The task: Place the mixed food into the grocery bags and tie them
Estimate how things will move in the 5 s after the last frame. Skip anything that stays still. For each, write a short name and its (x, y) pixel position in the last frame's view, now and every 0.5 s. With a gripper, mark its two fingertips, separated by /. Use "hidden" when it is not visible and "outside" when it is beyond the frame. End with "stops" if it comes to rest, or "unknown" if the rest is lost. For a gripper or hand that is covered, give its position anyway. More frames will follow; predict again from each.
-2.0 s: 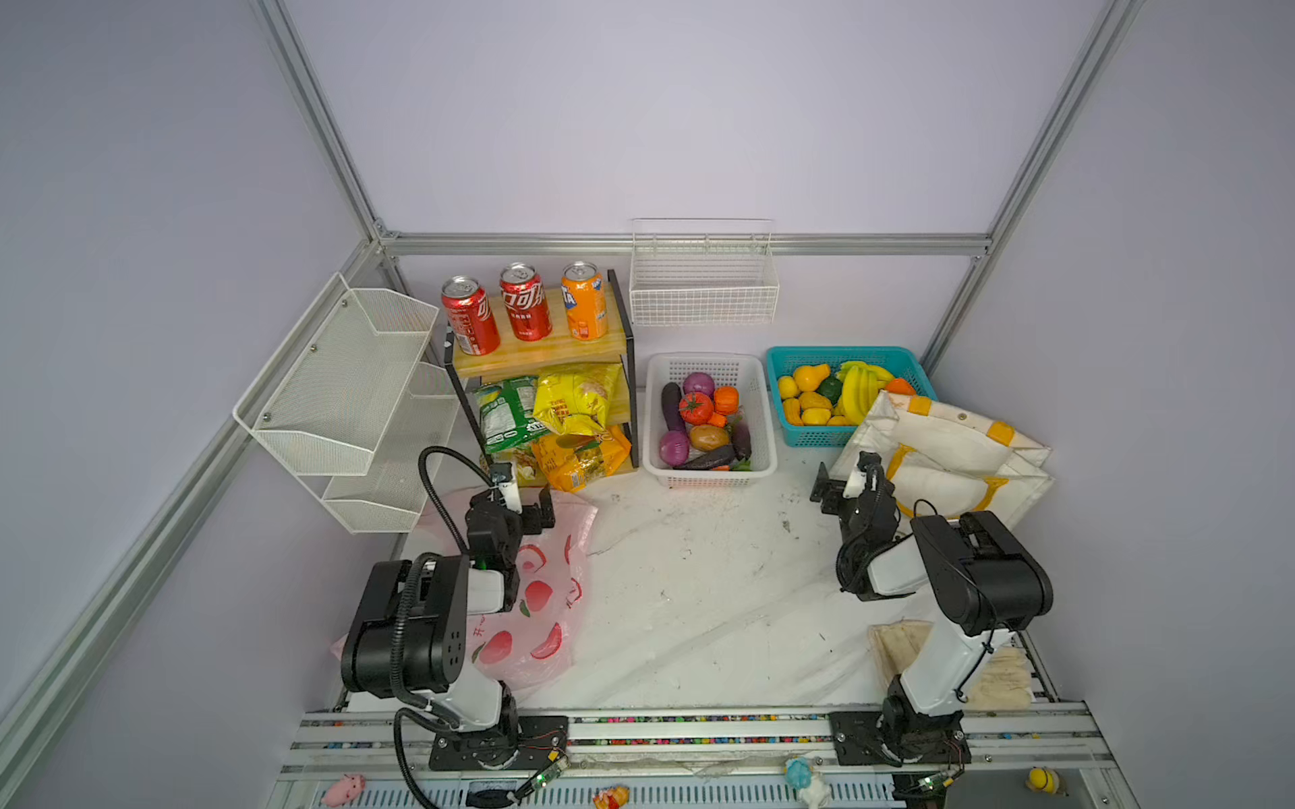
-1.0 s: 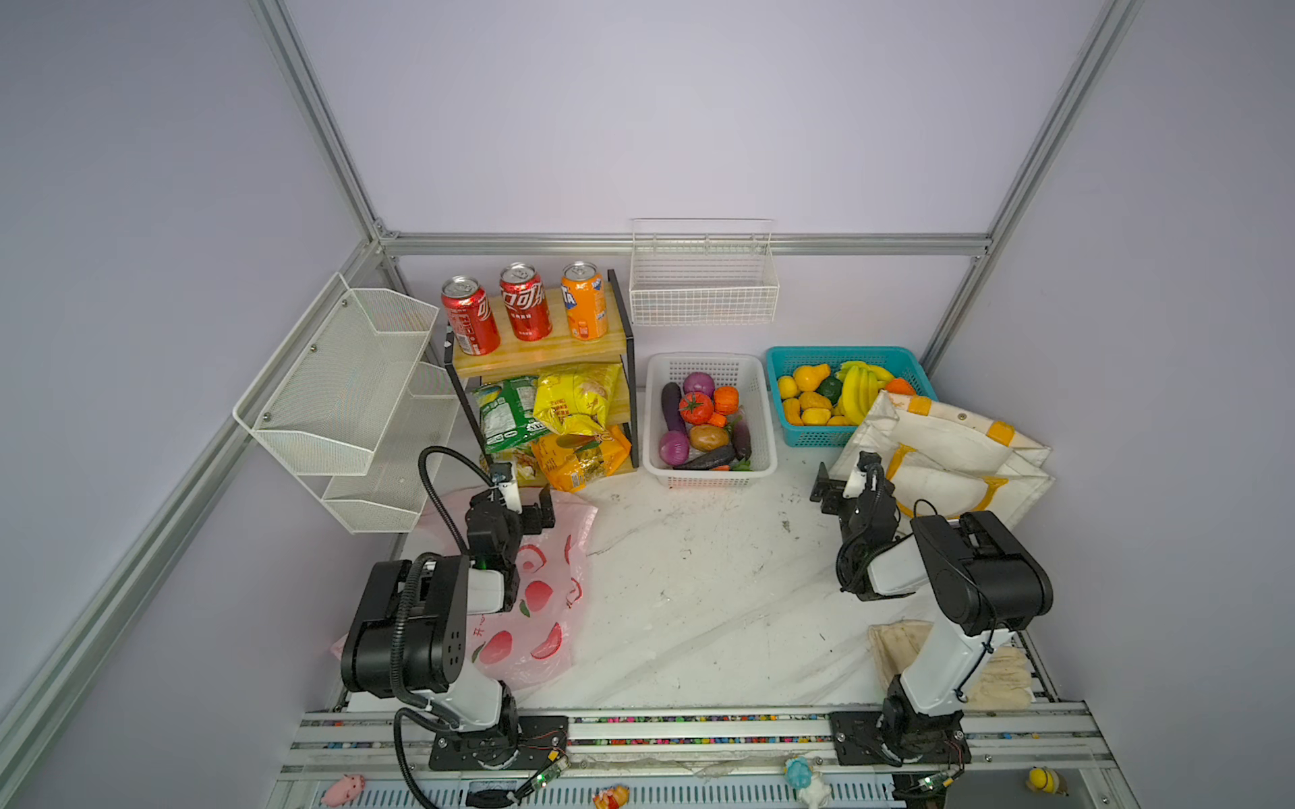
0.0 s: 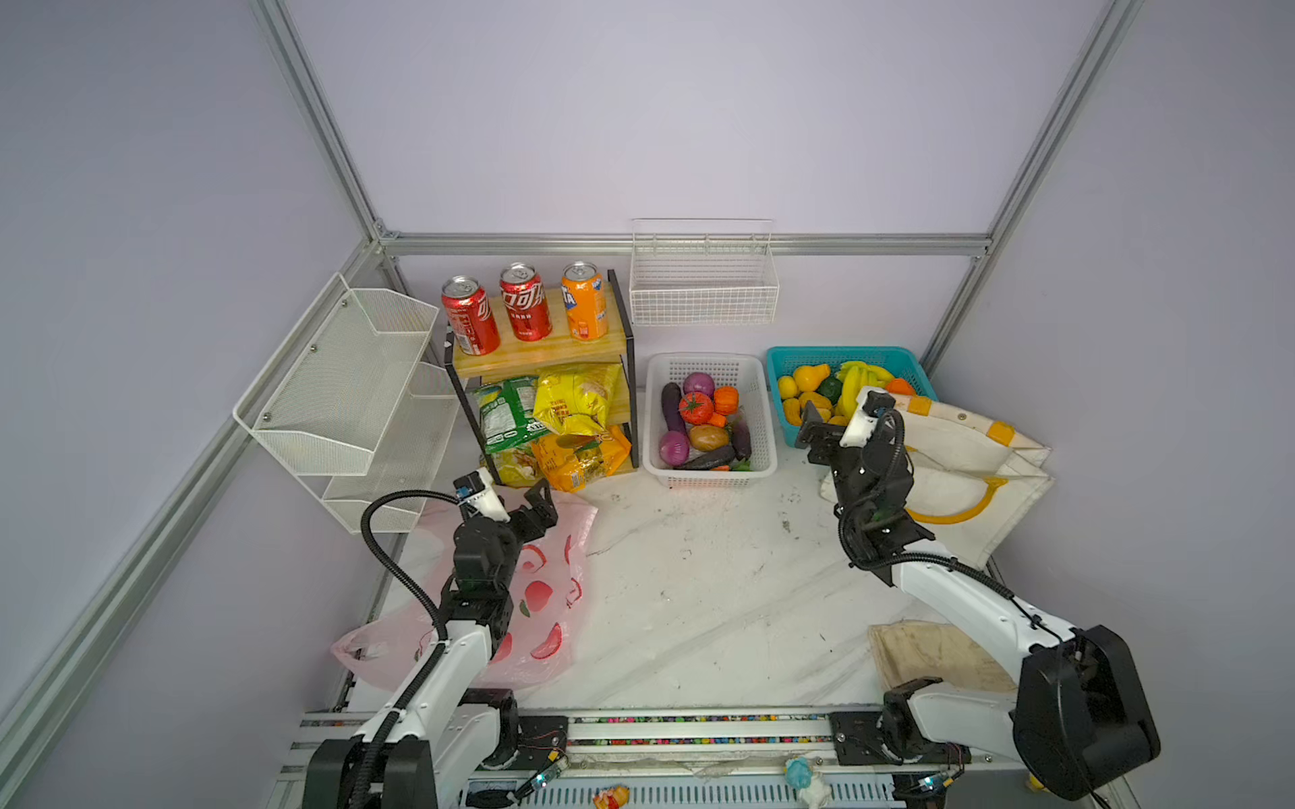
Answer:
white tote bag with yellow handles: (941, 473) (941, 473) (941, 473) (936, 478) (894, 493) (829, 514) (765, 534) stops
robot's left gripper: (505, 496)/(546, 482) (588, 491)/(628, 488) (591, 495)/(632, 492) (591, 493)/(632, 489) (593, 497)/(634, 493) (596, 494)/(637, 489) (593, 490)/(636, 486) (618, 459)/(661, 462) (702, 451)/(742, 465) (717, 478)/(726, 481) (708, 484)/(708, 484)
robot's right gripper: (812, 401)/(864, 409) (861, 370)/(914, 383) (865, 397)/(903, 407) (866, 410)/(869, 410) (840, 436)/(841, 437) (772, 481)/(773, 481) (696, 521)/(703, 515) (760, 429)/(810, 421) (783, 441)/(836, 431) (802, 448)/(854, 438) (831, 449)/(884, 442)

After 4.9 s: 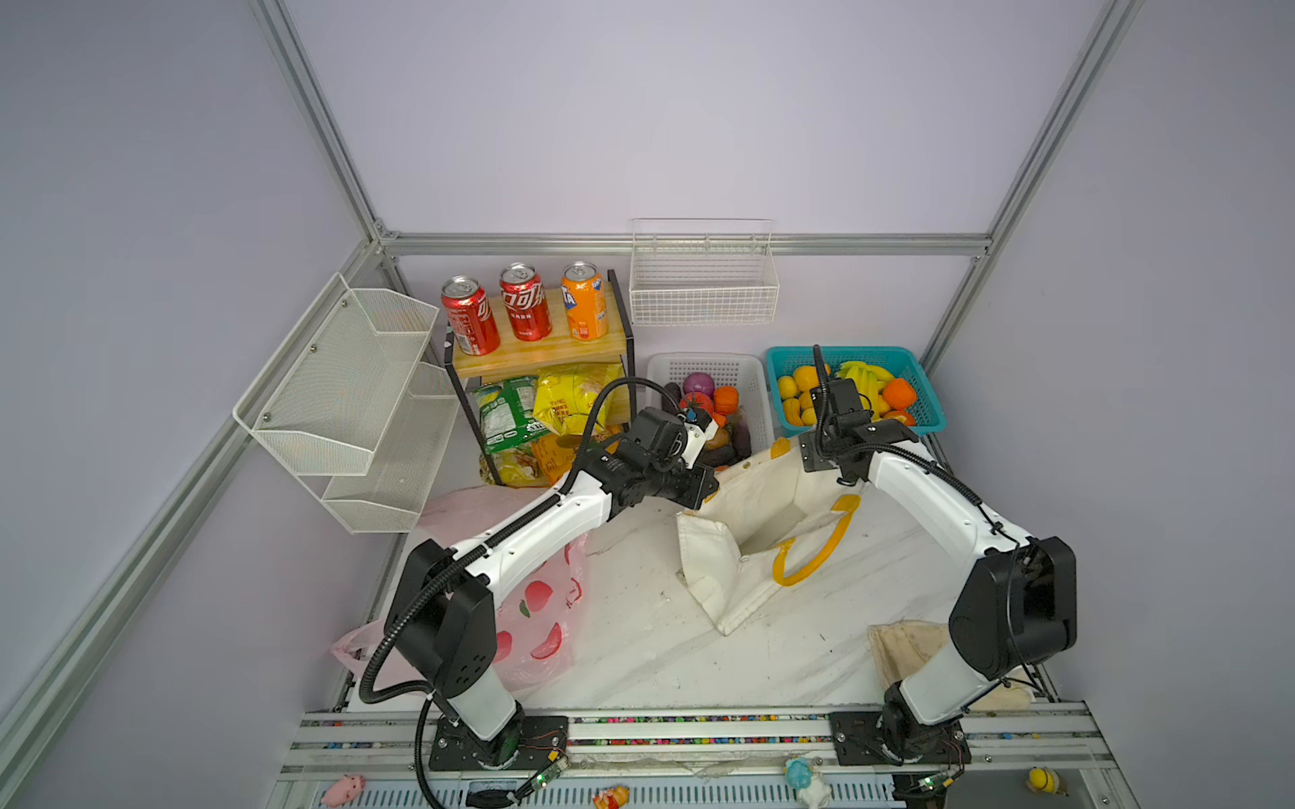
white tote bag with yellow handles: (761, 530) (757, 526) (755, 526) (755, 526) (769, 531) (783, 536) (791, 540) (775, 529) (766, 529) stops
robot's left gripper: (714, 485)/(715, 485) (698, 484)/(699, 484) (695, 491)/(696, 491) (696, 489)/(697, 489) (709, 499)/(710, 499) (753, 524)/(754, 525) (760, 540)/(761, 541) (712, 507)/(713, 508) (695, 494)/(710, 500) (681, 488)/(714, 502) (592, 430)/(636, 437)
robot's right gripper: (823, 449)/(875, 442) (827, 446)/(875, 442) (837, 422)/(891, 432) (824, 481)/(866, 495) (849, 459)/(852, 460) (849, 446)/(851, 446) (848, 458)/(850, 458) (862, 473)/(864, 474) (846, 476)/(849, 477) (833, 466)/(856, 471) (802, 394)/(845, 393)

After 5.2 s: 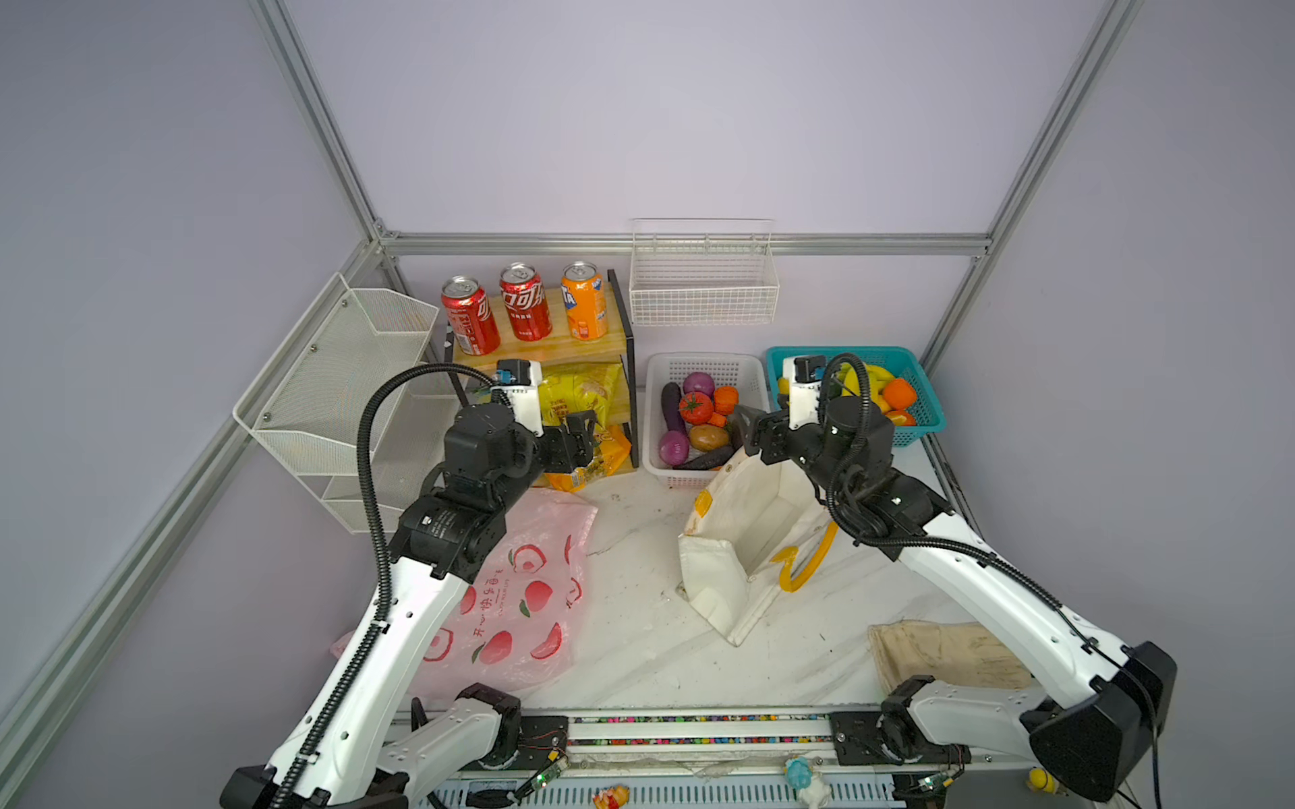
orange soda can: (585, 301) (585, 301) (585, 301) (585, 301) (586, 301) (598, 309) (660, 359) (763, 457) (779, 506) (783, 515) (793, 511)
robot's left gripper: (543, 413)/(592, 414) (550, 352)/(600, 352) (566, 311)/(616, 311) (554, 291)/(606, 292) (565, 284)/(611, 287) (575, 282)/(610, 285) (658, 333)/(697, 348) (768, 435)/(797, 455) (774, 486)/(797, 508) (794, 484)/(815, 508) (802, 486)/(822, 510)
robot's right gripper: (738, 406)/(779, 396) (722, 409)/(760, 397) (721, 411)/(760, 398) (721, 413)/(760, 400) (721, 417)/(760, 405) (724, 418)/(763, 406) (820, 396)/(861, 400) (871, 389)/(912, 404) (883, 394)/(925, 410) (879, 401)/(921, 418) (879, 404)/(921, 420)

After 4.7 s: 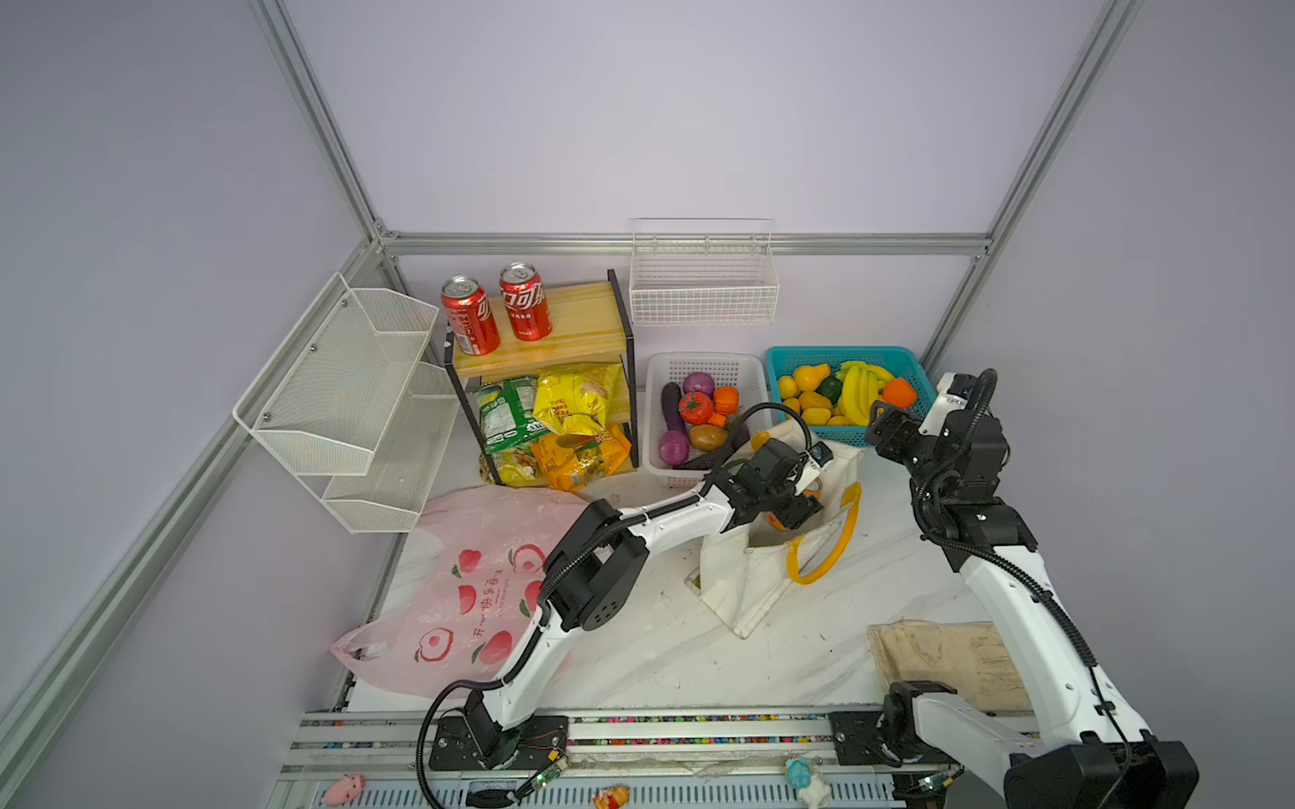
red cola can: (526, 301) (526, 301) (526, 301) (526, 301) (526, 301) (526, 301) (526, 301) (526, 301) (529, 301) (534, 300) (585, 330)
robot's left gripper: (801, 481)/(821, 505) (802, 491)/(821, 515) (802, 499)/(821, 524) (813, 466)/(839, 502) (804, 427)/(836, 465) (588, 330)/(643, 345) (517, 322)/(570, 322) (502, 301)/(552, 298) (506, 289)/(554, 287) (513, 284)/(552, 284) (531, 288)/(568, 290)
robot's right gripper: (879, 403)/(921, 420) (878, 405)/(920, 421) (876, 407)/(918, 422) (873, 407)/(915, 421) (879, 405)/(921, 420) (795, 406)/(831, 404) (756, 403)/(791, 398) stops

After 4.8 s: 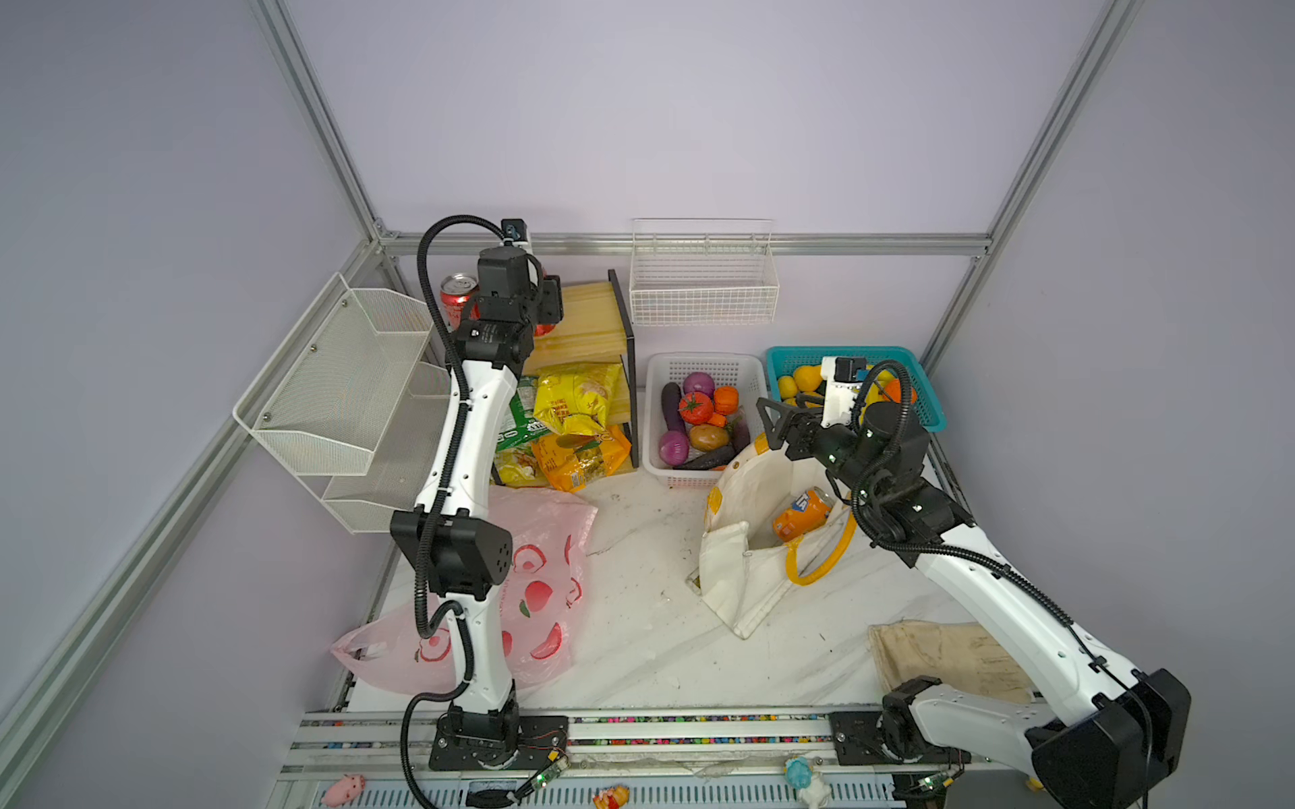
red cola can: (536, 299) (639, 365) (726, 434) (779, 512) (780, 517) (781, 520) hidden hidden hidden (793, 548) (793, 548)
robot's left gripper: (516, 282)/(553, 283) (612, 307)/(651, 315) (745, 420)/(778, 438) (776, 483)/(802, 505) (773, 515)/(792, 540) (795, 507)/(809, 534) (794, 518)/(805, 545) (793, 516)/(805, 550) (796, 503)/(811, 545) (794, 444)/(816, 492) (728, 449)/(766, 478)
robot's right gripper: (760, 401)/(796, 397) (764, 404)/(802, 403) (882, 375)/(924, 392) (882, 380)/(924, 397) (877, 386)/(918, 402) (875, 390)/(917, 406) (873, 393)/(914, 409) (872, 393)/(913, 409) (872, 393)/(913, 409) (871, 394)/(912, 408) (865, 441)/(908, 457)

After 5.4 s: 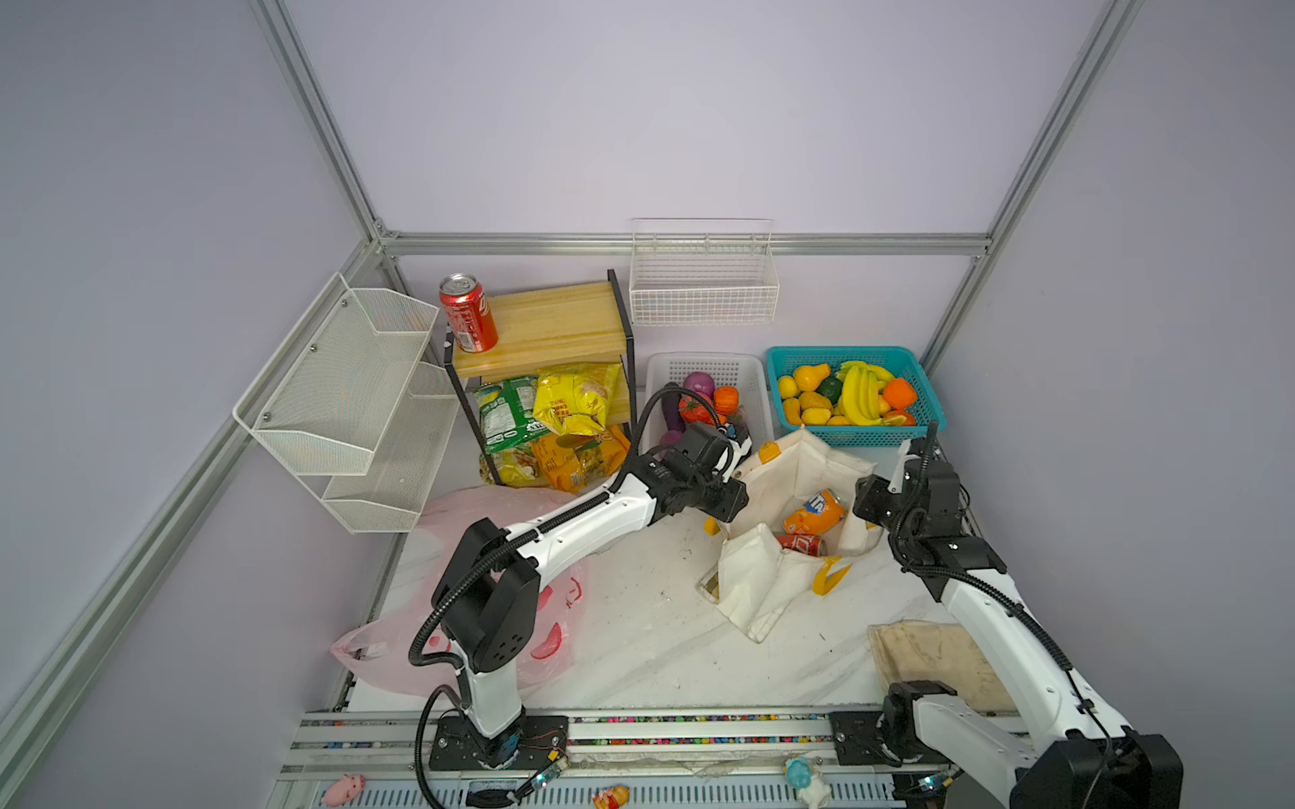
pink plastic bag with peach print: (486, 595) (486, 595) (486, 595) (486, 595) (486, 595) (490, 593) (556, 600) (588, 603) (591, 603) (585, 585) (577, 563)
robot's left gripper: (732, 494)/(748, 501) (765, 491)/(767, 491) (774, 495)/(783, 498) (703, 467)/(737, 480) (549, 493)/(596, 489) (561, 549)/(590, 544) (654, 548)/(675, 548) (570, 515)/(608, 508) (528, 589)/(561, 573) (555, 584)/(562, 581) (584, 546)/(585, 546)
robot's right gripper: (861, 482)/(879, 489) (872, 459)/(875, 460) (871, 452)/(877, 454) (857, 422)/(898, 434) (795, 392)/(842, 395) (787, 392)/(833, 394) (786, 396)/(830, 398) (781, 401)/(824, 402) (773, 403)/(815, 403) (770, 404)/(811, 404) (762, 402)/(802, 400)

